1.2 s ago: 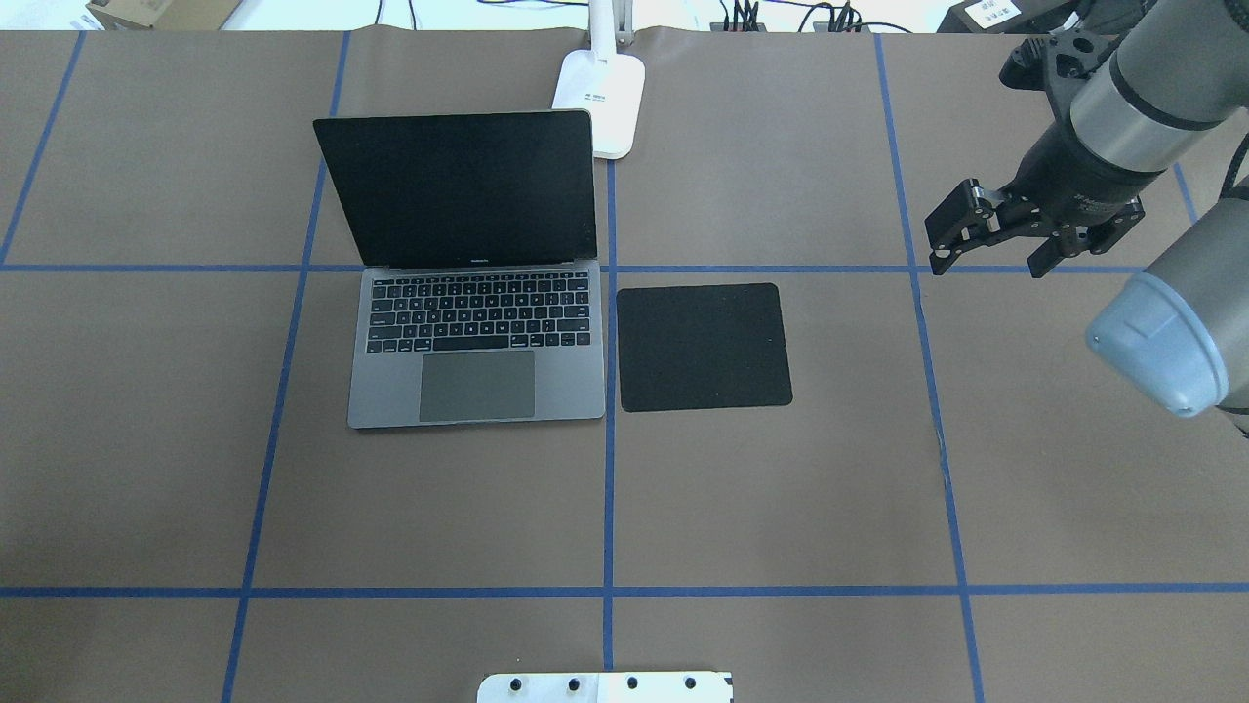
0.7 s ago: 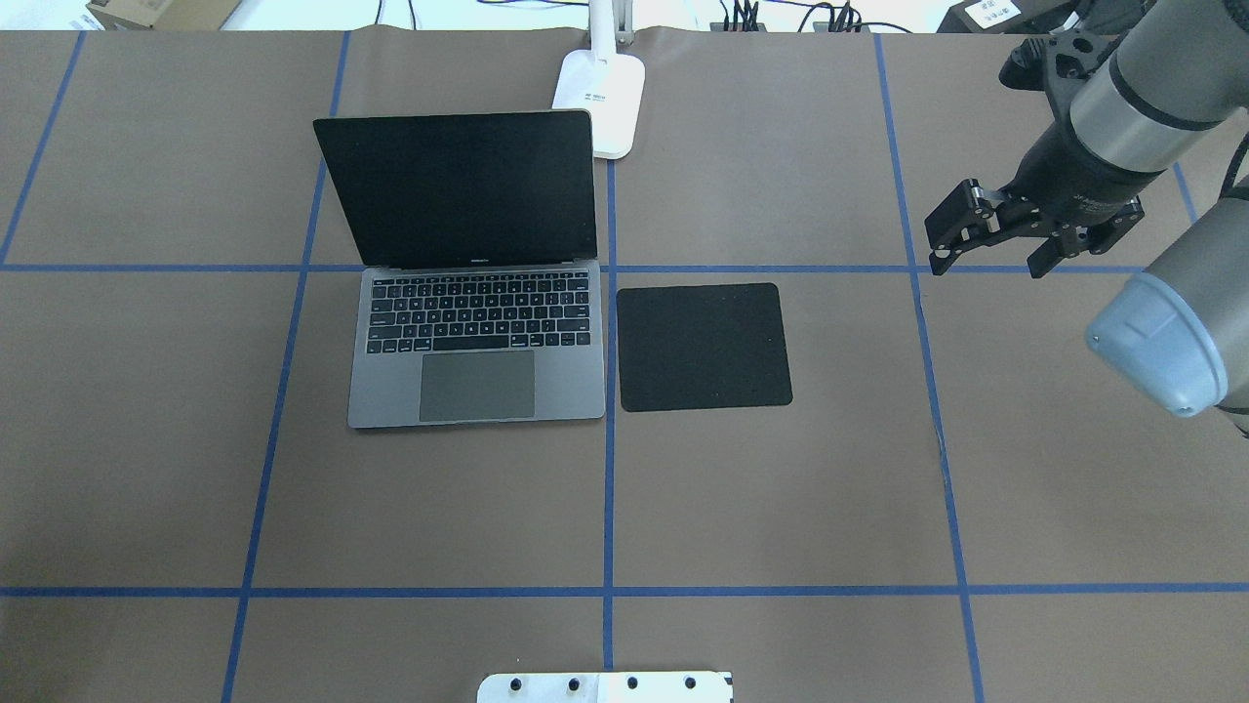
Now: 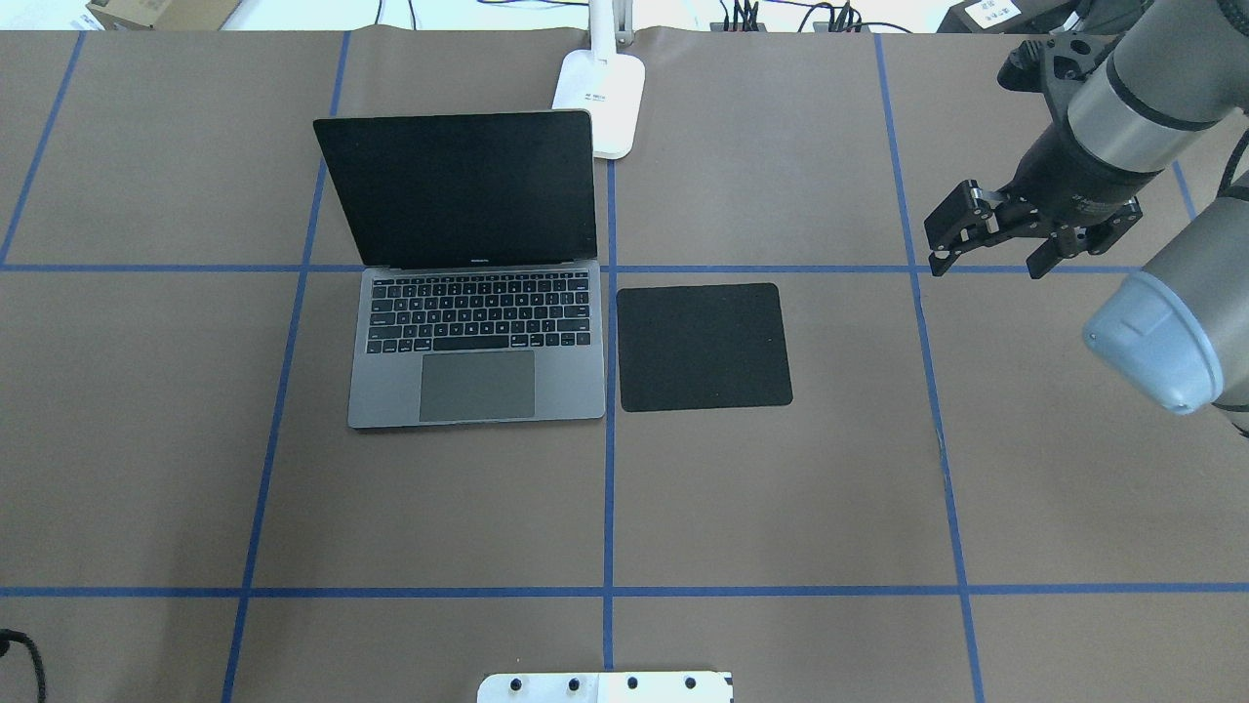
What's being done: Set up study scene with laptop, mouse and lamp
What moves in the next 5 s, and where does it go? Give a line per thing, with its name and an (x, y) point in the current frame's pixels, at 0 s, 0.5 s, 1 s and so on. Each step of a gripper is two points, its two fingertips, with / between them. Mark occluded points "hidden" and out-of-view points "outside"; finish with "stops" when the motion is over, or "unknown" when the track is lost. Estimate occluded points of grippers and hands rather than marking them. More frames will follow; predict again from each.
white computer mouse: hidden hidden (406, 572) (555, 446) (650, 374) (667, 343) (677, 322) (674, 324) (677, 333) stops
robot's left gripper: outside outside (382, 565)/(440, 546) (525, 448)/(579, 432) (634, 370)/(683, 358) (650, 332)/(698, 327) (649, 319)/(696, 317) (648, 323)/(693, 323) (654, 331)/(703, 331) (659, 341)/(718, 343) (639, 331)/(714, 332)
robot's right gripper: (937, 269)/(1027, 271) (943, 274)/(1031, 273) (947, 274)/(1035, 273) (962, 271)/(1050, 270) (993, 269)/(1081, 267) (1000, 268)/(1088, 266) (1000, 269)/(1088, 267) (998, 269)/(1087, 268) (998, 269)/(1087, 267) (999, 269)/(1087, 268) (1007, 260)/(1095, 259)

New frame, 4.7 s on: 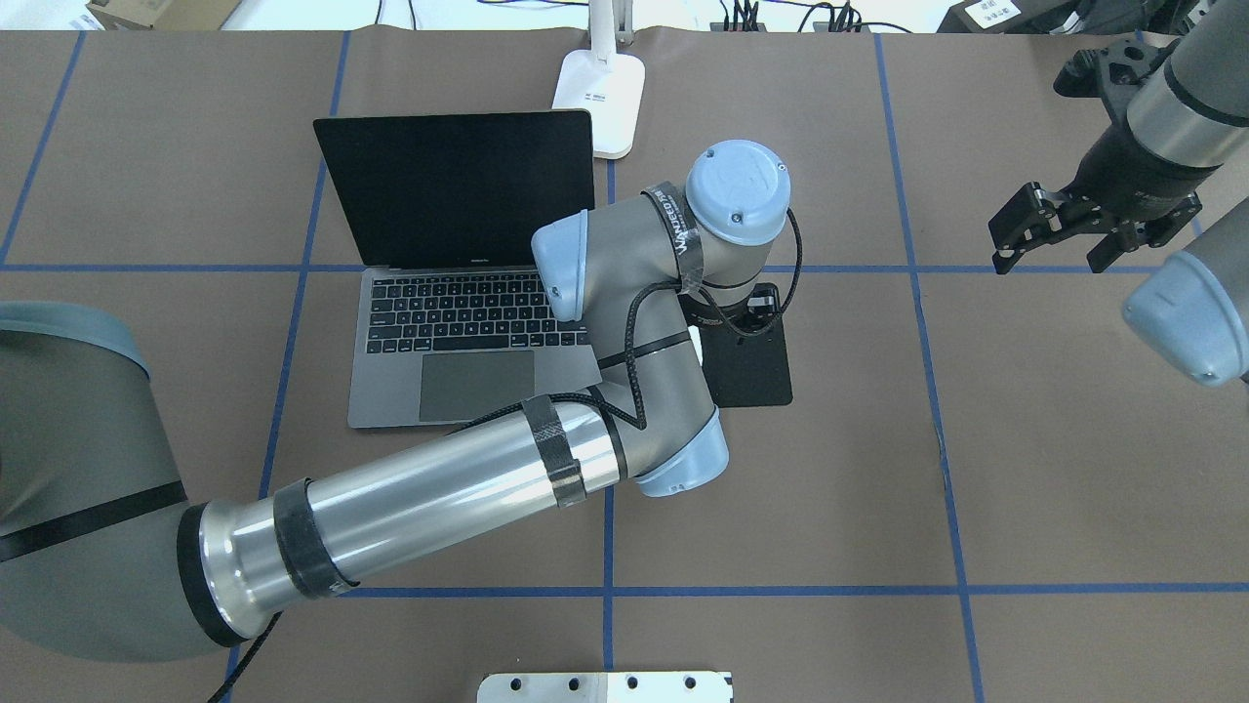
robot's left gripper: (659, 334)/(731, 335) (569, 343)/(646, 342) (293, 338)/(374, 344) outside/(14, 214) outside outside outside stops
robot's right gripper: (1000, 268)/(1088, 266) (1023, 242)/(1113, 243) (1053, 206)/(1146, 209) (1131, 185)/(1223, 183) (1247, 209)/outside outside outside outside outside outside outside

